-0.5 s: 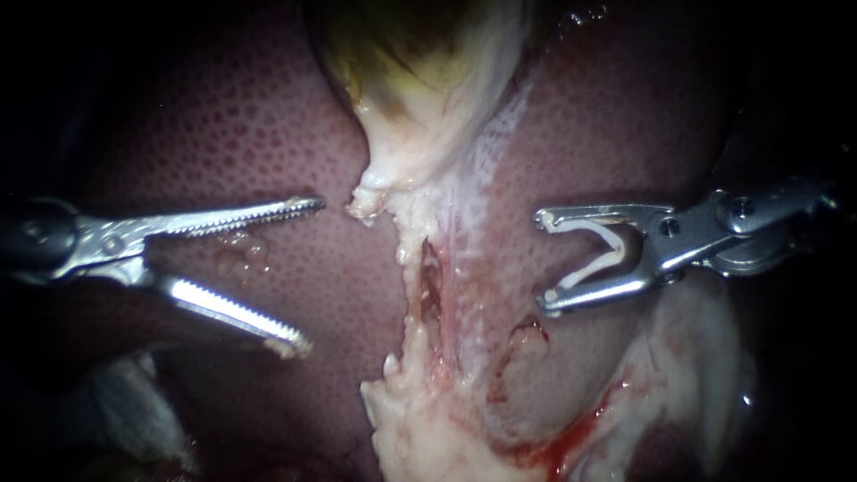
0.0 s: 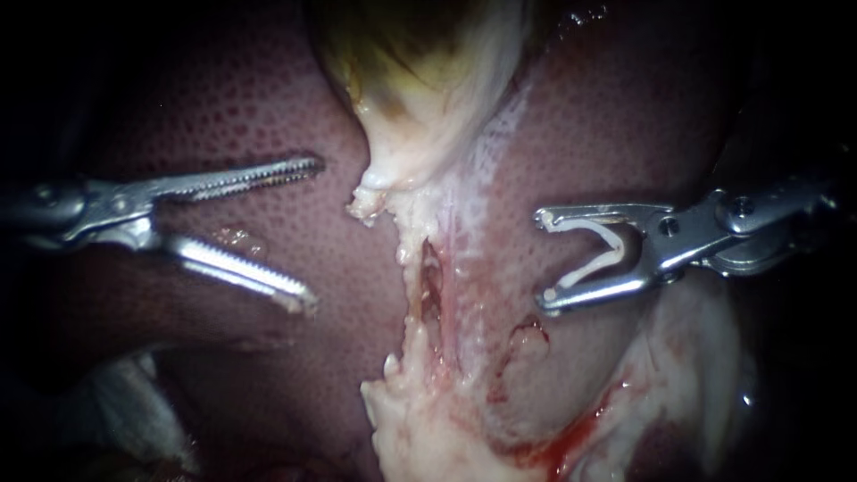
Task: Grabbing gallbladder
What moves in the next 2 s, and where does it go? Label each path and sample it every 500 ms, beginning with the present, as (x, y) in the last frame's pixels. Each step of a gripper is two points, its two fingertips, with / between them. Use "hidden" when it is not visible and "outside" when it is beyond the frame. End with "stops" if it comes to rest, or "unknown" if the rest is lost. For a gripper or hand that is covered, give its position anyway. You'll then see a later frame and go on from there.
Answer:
left gripper: (323, 163)/(315, 304) (379, 142)/(386, 244) (399, 190)/(398, 205) (370, 174)/(369, 188) (347, 162)/(347, 175)

